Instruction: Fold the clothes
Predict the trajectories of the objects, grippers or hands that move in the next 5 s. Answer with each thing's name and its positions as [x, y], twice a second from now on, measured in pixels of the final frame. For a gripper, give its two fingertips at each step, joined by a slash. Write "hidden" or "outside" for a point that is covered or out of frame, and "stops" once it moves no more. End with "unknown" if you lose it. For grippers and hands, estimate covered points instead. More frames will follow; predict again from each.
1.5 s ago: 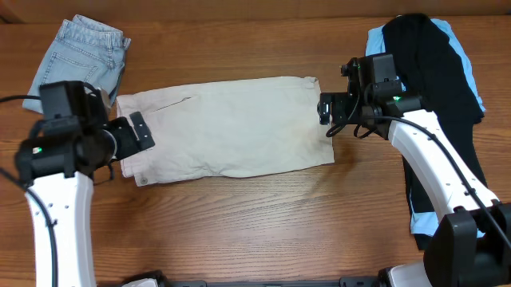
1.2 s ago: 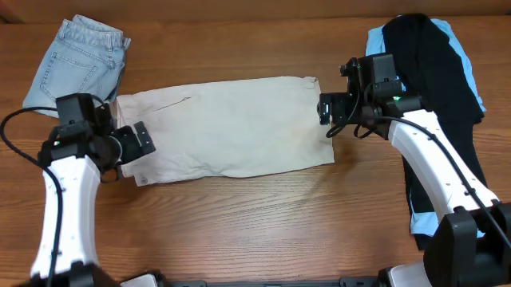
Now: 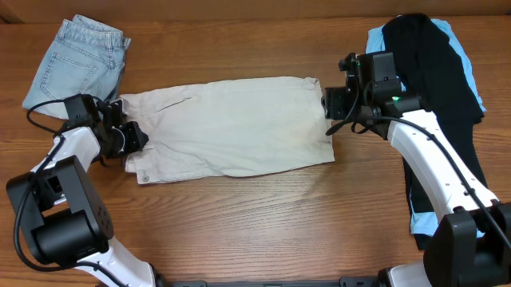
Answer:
beige shorts: [228, 129] [235, 129] [243, 128] [251, 128] [249, 128] [248, 128] [248, 127] [267, 126] [275, 125] [281, 125] [283, 124]
robot's left gripper: [146, 140]/[147, 139] [131, 113]/[133, 113] [169, 99]/[172, 99] [239, 92]/[241, 92] [222, 89]/[225, 90] [202, 78]/[205, 79] [200, 75]/[202, 75] [280, 95]/[282, 95] [295, 95]/[327, 103] [224, 33]/[265, 32] [185, 41]/[226, 38]
robot's right gripper: [324, 100]/[342, 99] [314, 108]/[314, 108] [300, 120]/[300, 120] [300, 120]/[300, 120] [313, 102]/[313, 102] [294, 122]/[295, 122] [295, 132]/[295, 132] [301, 128]/[301, 128] [349, 82]/[349, 82] [300, 98]/[326, 102] [292, 121]/[297, 121]

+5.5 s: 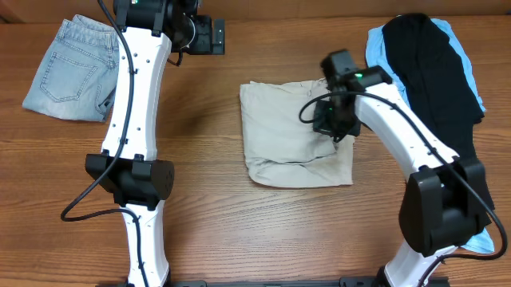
beige shorts: [296, 134] [301, 134] [301, 134] [291, 129] [252, 112] [248, 113] [245, 112] [241, 110] [196, 94] [127, 67] [58, 41]
robot's left gripper: [181, 45]/[222, 44] [204, 62]/[241, 64] [259, 127]/[289, 138] [241, 125]/[271, 142] [193, 70]/[225, 90] [268, 105]/[288, 134] [256, 124]/[276, 152] [260, 134]/[261, 135] [219, 91]/[221, 93] [125, 30]/[127, 31] [16, 11]/[20, 11]
robot's right gripper: [327, 132]/[327, 132] [331, 144]/[354, 153] [342, 104]/[371, 116] [343, 103]/[372, 114] [343, 103]/[372, 115] [344, 103]/[374, 114] [344, 102]/[375, 113] [344, 100]/[375, 111] [344, 100]/[374, 111] [344, 103]/[375, 114] [344, 106]/[375, 117]

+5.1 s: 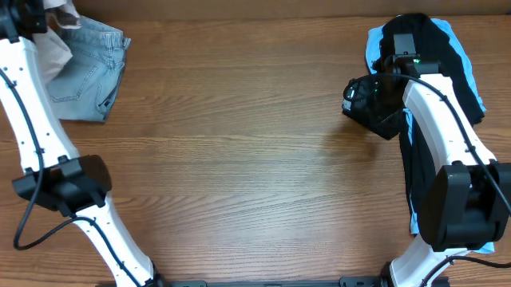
beige shorts: [44, 36] [63, 47] [83, 57] stops
robot's left gripper: [10, 12]/[13, 12] [29, 24]/[32, 25] [78, 49]/[107, 52] [49, 13]/[91, 13] [56, 45]/[95, 45] [63, 68]/[98, 63] outside outside/[41, 1] stops
robot's right gripper: [344, 106]/[375, 117] [344, 106]/[375, 117] [344, 106]/[375, 117] [344, 106]/[375, 117] [344, 105]/[375, 117] [353, 95]/[392, 105] [414, 11]/[472, 24] [421, 6]/[481, 20] [413, 9]/[468, 19] [388, 133]/[434, 136] [371, 159]/[410, 162]

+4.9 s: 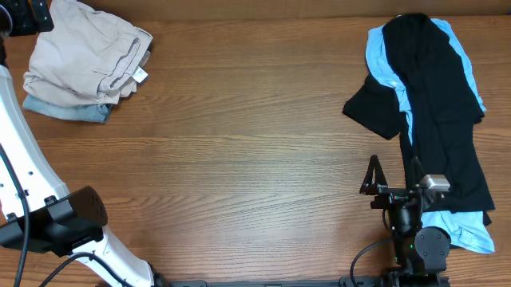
robot's left gripper: outside/[41, 1] outside/[41, 1] outside/[41, 1] outside/[42, 2] outside/[35, 10] [16, 91]/[78, 84] [90, 137]/[144, 138] [127, 157]/[174, 162] [131, 161]/[178, 165] [134, 167]/[178, 170] [134, 167]/[178, 170]

